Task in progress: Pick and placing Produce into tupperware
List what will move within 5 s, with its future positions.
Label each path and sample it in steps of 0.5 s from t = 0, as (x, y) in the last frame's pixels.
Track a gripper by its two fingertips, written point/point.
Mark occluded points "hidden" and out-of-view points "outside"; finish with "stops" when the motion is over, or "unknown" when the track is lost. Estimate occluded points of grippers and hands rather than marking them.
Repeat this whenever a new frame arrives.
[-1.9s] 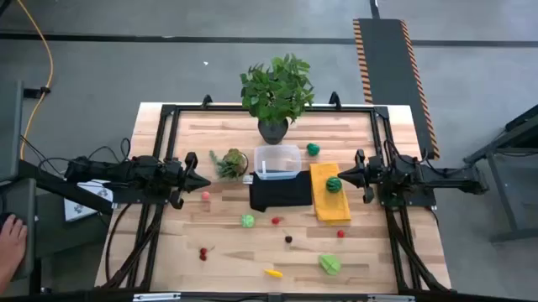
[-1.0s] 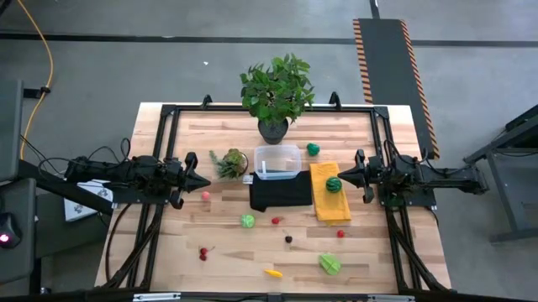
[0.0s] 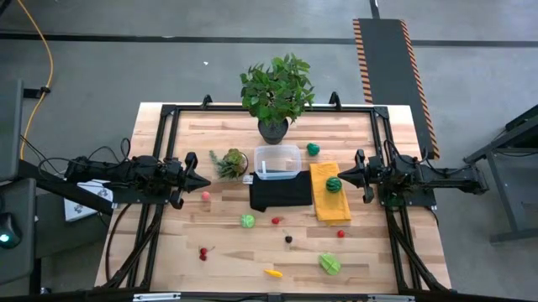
robot's left gripper: (210, 184)/(210, 184) (210, 184)/(210, 184) (210, 184)/(210, 184) (211, 175)/(211, 175) stops
robot's right gripper: (337, 176)/(337, 176) (337, 176)/(337, 176) (337, 175)/(337, 175) (338, 164)/(338, 164) (350, 145)/(350, 145) (342, 146)/(347, 141) (340, 157)/(350, 151) (339, 173)/(350, 167) (337, 183)/(347, 177) (329, 184)/(339, 176) (329, 189)/(340, 180)

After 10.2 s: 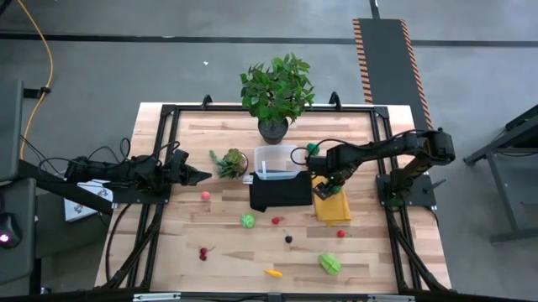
striped green toy watermelon: (333, 186) (322, 175) (322, 176) (320, 174) (314, 168) (308, 164) (303, 159) (298, 155) (291, 153) (286, 152) (283, 151)
robot's right gripper: (326, 192)/(337, 182) (314, 181)/(325, 171) (318, 184)/(329, 173) (318, 187)/(329, 176) (308, 178)/(321, 168) (300, 170)/(313, 162) (296, 161)/(310, 154) (290, 156)/(305, 149) (283, 157)/(298, 149) (277, 156)/(291, 149) (274, 154)/(288, 147)

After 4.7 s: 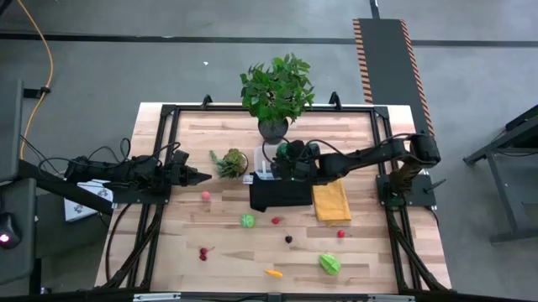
robot's right gripper: (276, 153)/(290, 147) (273, 154)/(287, 148) (273, 154)/(287, 147) (273, 153)/(286, 147) (272, 156)/(285, 150) (271, 157)/(284, 151) (270, 158)/(285, 151) (270, 157)/(285, 150) (274, 157)/(289, 149) (278, 170)/(293, 161) (303, 170)/(317, 160)

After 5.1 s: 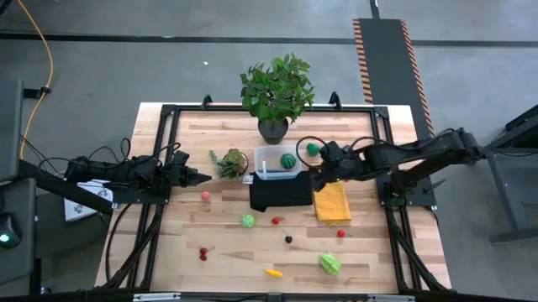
robot's right gripper: (309, 172)/(323, 161) (326, 176)/(338, 162) (329, 182)/(341, 172) (326, 175)/(338, 166) (324, 165)/(336, 156) (321, 161)/(333, 152) (316, 163)/(328, 153) (314, 158)/(325, 148) (312, 159)/(326, 148) (307, 161)/(321, 149) (307, 155)/(322, 145)

